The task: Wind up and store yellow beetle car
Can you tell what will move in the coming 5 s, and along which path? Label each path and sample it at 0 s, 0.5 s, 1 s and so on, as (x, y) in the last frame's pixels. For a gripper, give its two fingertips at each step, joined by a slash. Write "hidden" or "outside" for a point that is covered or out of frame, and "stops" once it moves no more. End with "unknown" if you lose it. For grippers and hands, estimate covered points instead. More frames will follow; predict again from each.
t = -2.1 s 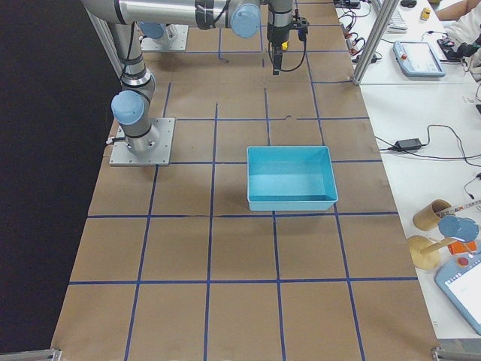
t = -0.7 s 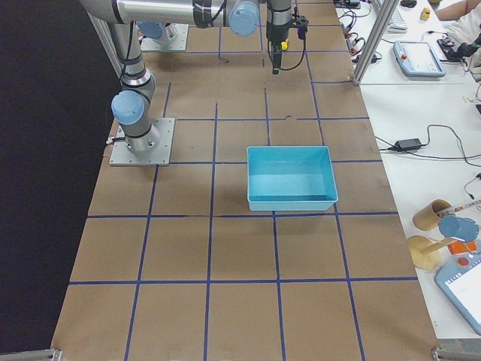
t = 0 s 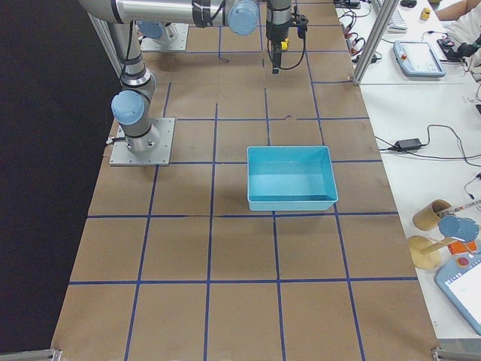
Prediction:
robot's left gripper: (264, 4)/(253, 11) (275, 19)/(259, 22) (286, 30)/(270, 30) (292, 37)/(277, 36) (292, 41)/(278, 40) (290, 42)/(280, 41) (289, 42)/(282, 42) (289, 41)/(283, 41) (288, 44)/(282, 44) stops

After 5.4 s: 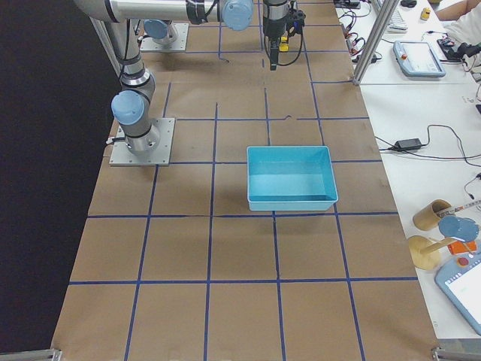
yellow beetle toy car: (283, 44) (284, 42) (284, 40) (284, 39) (283, 38) (283, 36) (283, 36) (283, 35) (284, 48) (287, 72) (294, 112)
robot's left gripper: (286, 44)/(280, 44) (286, 42)/(280, 42) (287, 39)/(281, 39) (287, 38)/(281, 39) (286, 37)/(280, 37) (286, 36)/(280, 36) (286, 35)/(280, 35) (288, 35)/(280, 35) (292, 22)/(277, 24) (285, 2)/(271, 7) outside

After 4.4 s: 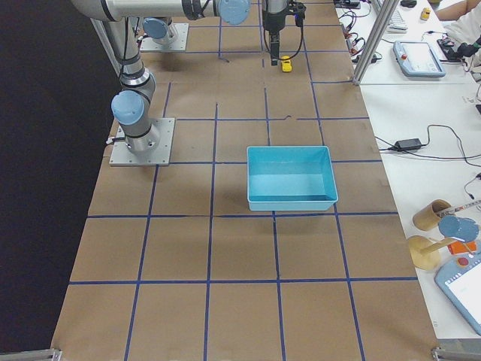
yellow beetle toy car: (286, 64) (293, 105) (298, 135) (301, 145) stops
robot's left gripper: (287, 6)/(273, 11) outside outside stops
robot's right gripper: (274, 50)/(275, 65) (274, 51)/(275, 66) (274, 51)/(275, 67) (274, 51)/(275, 67) (277, 53)/(279, 68) (276, 58)/(287, 72) (271, 72)/(292, 79) (278, 99)/(299, 103) (285, 124)/(306, 125) (290, 138)/(310, 136) (293, 145)/(313, 142)

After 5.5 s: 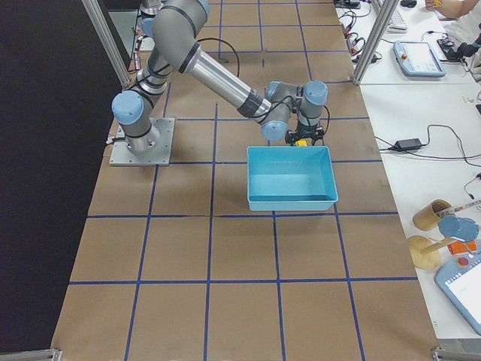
yellow beetle toy car: (301, 148) (302, 148) (303, 147) (304, 146) (303, 146) (302, 147) (299, 155) (293, 170) (287, 180) (284, 182) (283, 182)
robot's right gripper: (292, 147)/(312, 145) (292, 147)/(311, 145) (294, 148)/(308, 146) (301, 144)/(310, 144) (310, 121)/(319, 120) (301, 129)/(311, 129) (291, 158)/(301, 158) (289, 172)/(299, 172) (282, 177)/(291, 177) (277, 178)/(290, 179) (277, 176)/(291, 176)

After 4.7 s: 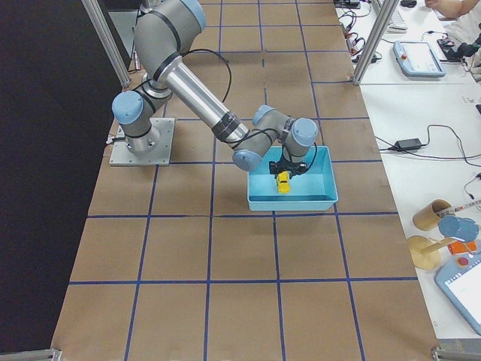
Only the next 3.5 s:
robot's right gripper: (276, 177)/(290, 178) (278, 174)/(293, 175) (284, 161)/(298, 164) (286, 150)/(301, 155) (293, 127)/(305, 137) (295, 91)/(304, 107) (292, 56)/(295, 72) (284, 50)/(284, 66)

